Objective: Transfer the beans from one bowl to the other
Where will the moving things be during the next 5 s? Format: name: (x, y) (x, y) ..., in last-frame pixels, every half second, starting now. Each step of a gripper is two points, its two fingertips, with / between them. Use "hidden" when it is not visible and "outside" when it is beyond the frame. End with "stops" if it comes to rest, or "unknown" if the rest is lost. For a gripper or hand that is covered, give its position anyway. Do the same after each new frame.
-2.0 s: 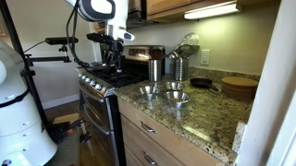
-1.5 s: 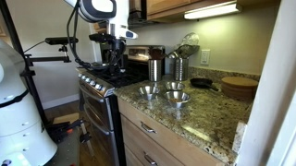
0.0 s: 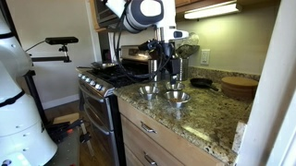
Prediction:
steel bowl: (177, 99) (177, 99) (177, 99) (177, 99) (177, 99) (177, 99) (177, 100) (179, 99) (180, 98) (179, 97) (171, 94)
gripper: (173, 83)/(164, 79) (174, 97)/(165, 91) (173, 101)/(166, 93) (180, 103)/(172, 96) (189, 102)/(180, 94) (187, 109)/(178, 101) (186, 111)/(180, 105) (186, 107)/(184, 105) (187, 106)/(186, 105) (187, 105)/(186, 104) (180, 97)/(179, 97)

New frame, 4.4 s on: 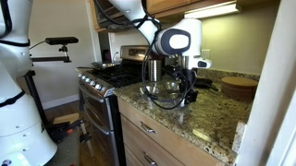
steel bowl: (180, 98) (172, 94) (167, 93) (165, 92) (157, 86) (149, 81) (145, 80) (146, 80) (149, 80) (152, 81) (154, 83)
gripper: (187, 106)/(186, 105) (182, 98)/(181, 98) (177, 97)/(176, 97) (178, 96)/(177, 95) (173, 87)/(172, 86) (159, 78)/(158, 78) (155, 76)/(154, 76) (155, 75)/(154, 75) (157, 75)/(155, 75) (160, 75)/(159, 75) (160, 75)/(159, 76)

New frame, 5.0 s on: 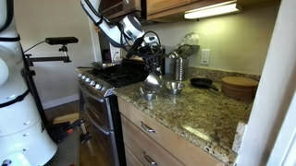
steel bowl: (154, 83) (151, 81) (150, 79) (152, 78) (150, 74) (145, 71) (150, 76) (159, 78) (170, 88) (175, 94) (175, 95)
gripper: (160, 75)/(159, 76) (157, 72)/(156, 73) (155, 70)/(154, 71) (157, 69)/(156, 71) (155, 66)/(155, 68) (148, 60)/(148, 62) (153, 67)/(153, 68) (165, 69)/(165, 71) (173, 84)/(172, 85) (181, 98)/(181, 98) (178, 100)/(178, 99)

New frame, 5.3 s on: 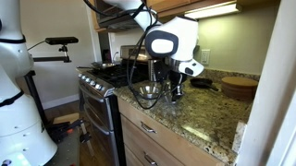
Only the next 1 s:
gripper: (174, 102)/(174, 101) (175, 105)/(173, 100) (178, 108)/(173, 99)

